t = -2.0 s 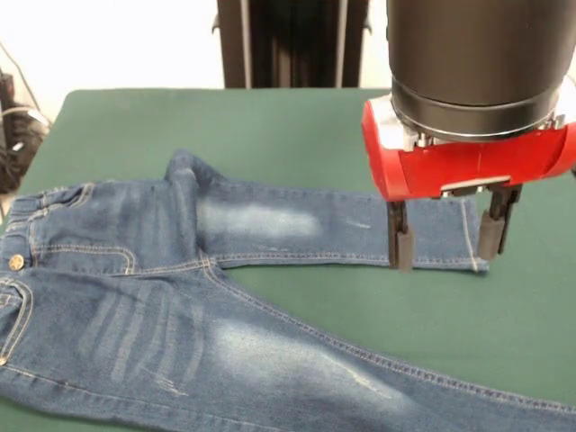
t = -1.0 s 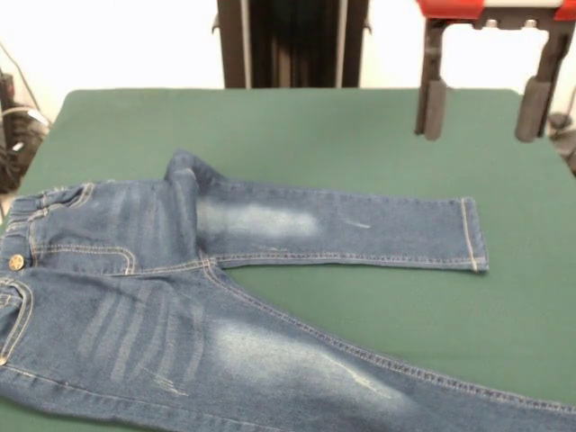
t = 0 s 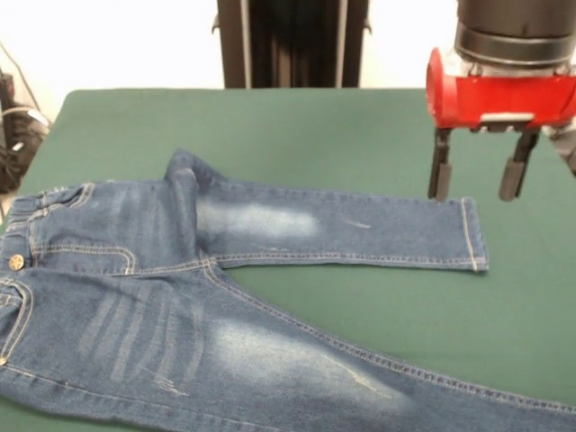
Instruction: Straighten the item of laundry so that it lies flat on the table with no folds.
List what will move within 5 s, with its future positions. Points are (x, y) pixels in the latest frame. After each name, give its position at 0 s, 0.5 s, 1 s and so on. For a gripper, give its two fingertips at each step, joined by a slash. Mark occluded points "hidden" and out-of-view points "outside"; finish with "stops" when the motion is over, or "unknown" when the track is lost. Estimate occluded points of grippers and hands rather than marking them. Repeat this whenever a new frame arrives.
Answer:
gripper: (514, 194)/(460, 194) (479, 197)/(432, 198) (451, 182)/(409, 180) (415, 204)/(376, 201) (400, 206)/(362, 204) (368, 204)/(331, 199) (375, 225)/(339, 219) (377, 235)/(368, 234) (375, 239)/(375, 239) (393, 256)/(393, 256) (423, 247)/(423, 247)

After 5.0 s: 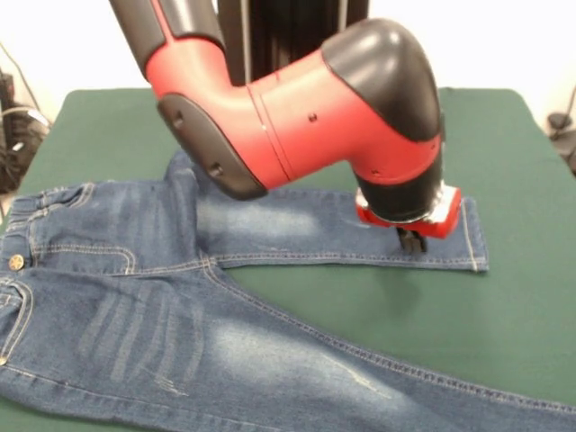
gripper: (423, 247)/(423, 247) (417, 231)/(417, 231) (427, 240)/(427, 240) (428, 241)/(428, 241) (428, 241)/(428, 241) (429, 241)/(429, 241) (432, 246)/(432, 246) (448, 265)/(448, 265) (477, 284)/(477, 284) (504, 269)/(504, 269) (526, 263)/(526, 263)

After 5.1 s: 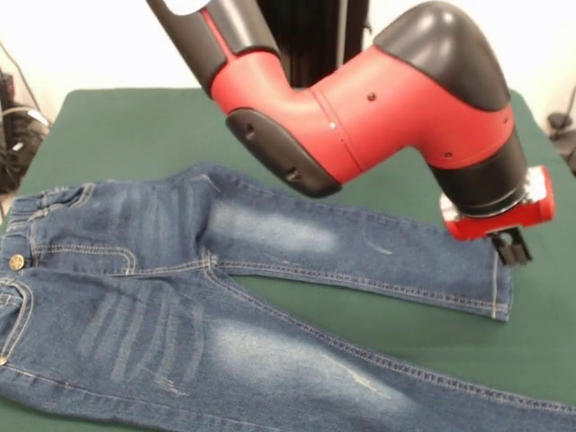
gripper: (529, 261)/(529, 261) (515, 256)/(515, 256) (463, 257)/(463, 257) (458, 262)/(458, 262) (458, 260)/(458, 260) (458, 262)/(458, 262) (458, 265)/(458, 265) (459, 269)/(459, 269) (461, 269)/(461, 269) (464, 269)/(464, 269) (472, 273)/(472, 273)

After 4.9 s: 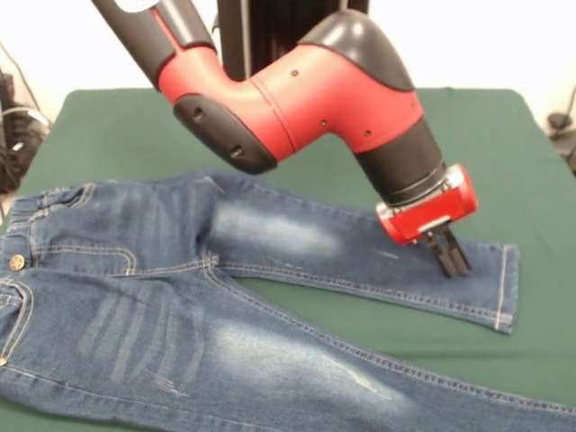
blue jeans: (238, 316) (247, 320) (256, 323) (258, 324) (258, 324) (256, 322) (255, 320) (255, 321) (255, 323) stops
gripper: (467, 270)/(467, 270) (512, 301)/(512, 301) (546, 322)/(546, 322) (547, 326)/(547, 326) (543, 323)/(543, 323) (502, 275)/(502, 275) (482, 263)/(482, 263) (480, 265)/(480, 265) (477, 327)/(477, 327) (453, 345)/(453, 345) (475, 343)/(475, 343)

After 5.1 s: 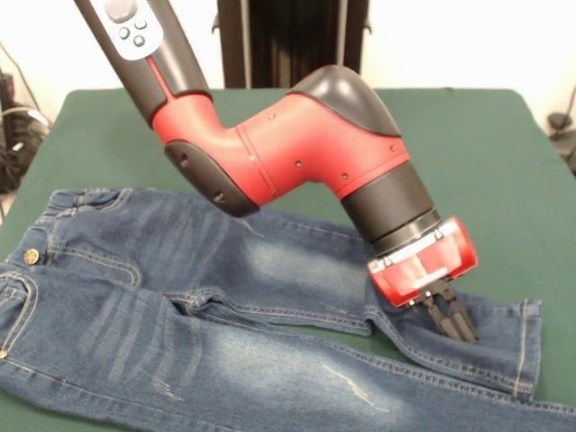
gripper: (477, 343)/(477, 343) (491, 323)/(491, 323) (497, 315)/(497, 315) (502, 321)/(502, 321) (551, 369)/(551, 369) (561, 385)/(561, 385) (560, 388)/(560, 388) (542, 372)/(542, 372) (480, 288)/(480, 288) (464, 270)/(464, 270) (455, 278)/(455, 278)

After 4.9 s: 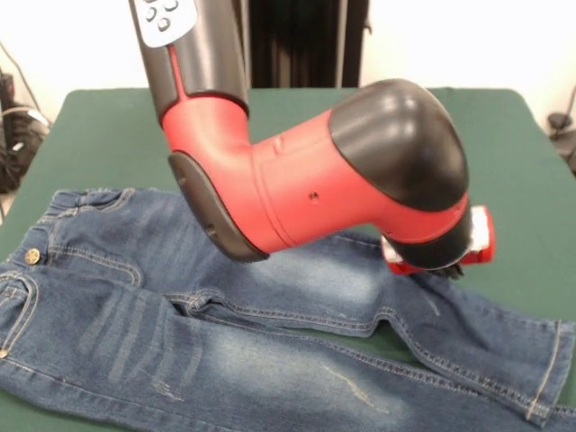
gripper: (458, 275)/(458, 275) (447, 280)/(447, 280) (430, 254)/(430, 254) (463, 244)/(463, 244) (520, 251)/(520, 251) (566, 277)/(566, 277) (533, 303)/(533, 303) (492, 336)/(492, 336) (492, 404)/(492, 404) (477, 408)/(477, 408) (456, 395)/(456, 395)

